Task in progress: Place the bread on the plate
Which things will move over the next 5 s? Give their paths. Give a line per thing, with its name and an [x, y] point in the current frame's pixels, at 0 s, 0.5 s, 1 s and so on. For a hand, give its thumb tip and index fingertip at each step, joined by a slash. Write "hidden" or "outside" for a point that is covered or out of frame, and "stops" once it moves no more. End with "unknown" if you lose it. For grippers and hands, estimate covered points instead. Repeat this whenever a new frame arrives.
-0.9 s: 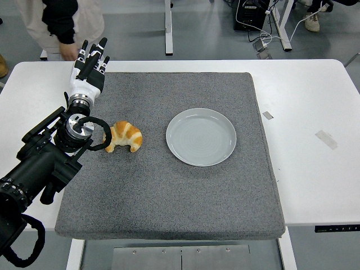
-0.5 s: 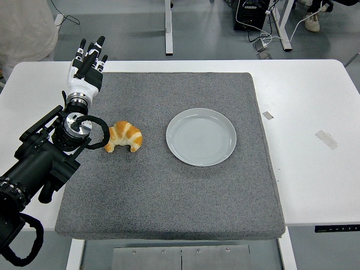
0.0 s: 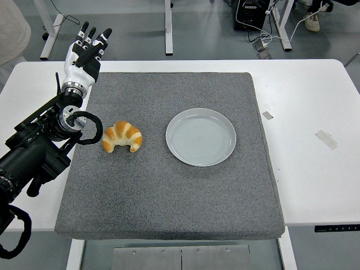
croissant: [122, 136] [122, 136] [122, 136] [122, 136] [122, 136] [122, 136] [122, 136] [122, 135] [124, 127] [133, 83] [162, 40]
black and white robot hand: [101, 45]/[109, 30] [127, 51]/[119, 10] [123, 103]/[141, 57] [100, 131]/[135, 95] [103, 143]/[140, 111] [114, 151]/[149, 123] [123, 153]/[152, 130] [125, 146]/[145, 133] [129, 136]/[145, 126] [139, 92]/[156, 82] [168, 51]/[188, 40]

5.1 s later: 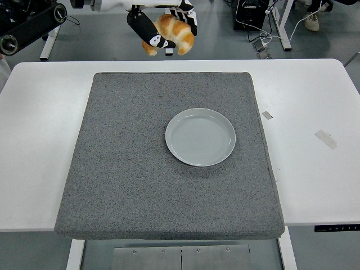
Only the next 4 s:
croissant: [168, 34] [214, 67] [204, 108] [194, 122] [193, 133] [189, 134] [189, 131] [190, 134] [190, 136]
black and white robot hand: [174, 46]/[195, 34] [219, 78]/[241, 70] [208, 117]/[228, 112] [198, 131]/[216, 125] [198, 142]/[215, 136] [193, 142]/[209, 136] [192, 140]/[213, 131] [190, 142]/[223, 118] [211, 97]/[230, 47]

